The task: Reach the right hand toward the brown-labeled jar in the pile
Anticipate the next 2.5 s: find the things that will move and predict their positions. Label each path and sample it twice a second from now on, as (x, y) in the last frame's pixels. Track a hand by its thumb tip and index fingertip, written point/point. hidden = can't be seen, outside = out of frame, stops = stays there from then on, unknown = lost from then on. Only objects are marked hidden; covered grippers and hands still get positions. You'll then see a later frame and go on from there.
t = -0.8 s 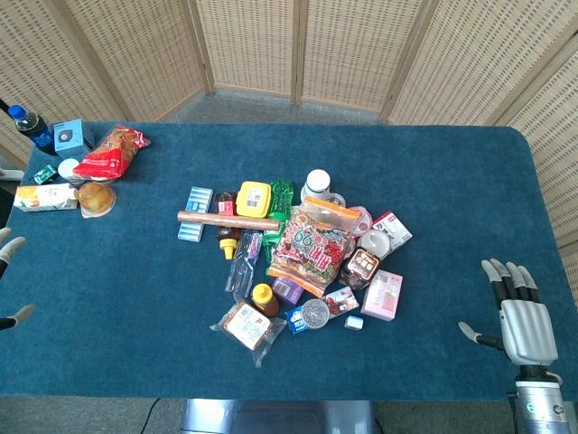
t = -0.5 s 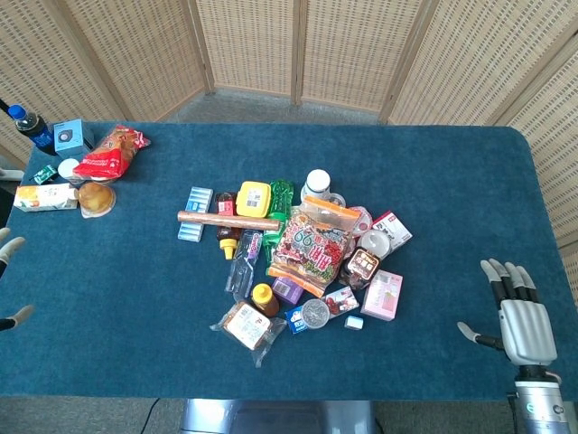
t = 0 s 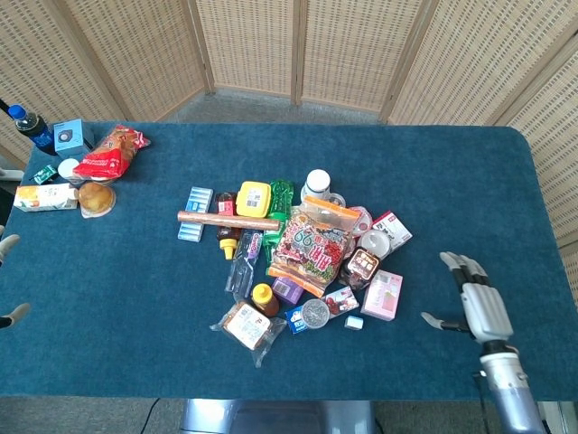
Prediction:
right robot hand: (422, 314)/(441, 254) (384, 303)/(399, 243) (355, 297)/(368, 234) (352, 289)/(365, 231) (350, 284)/(364, 236) (348, 280)/(363, 241)

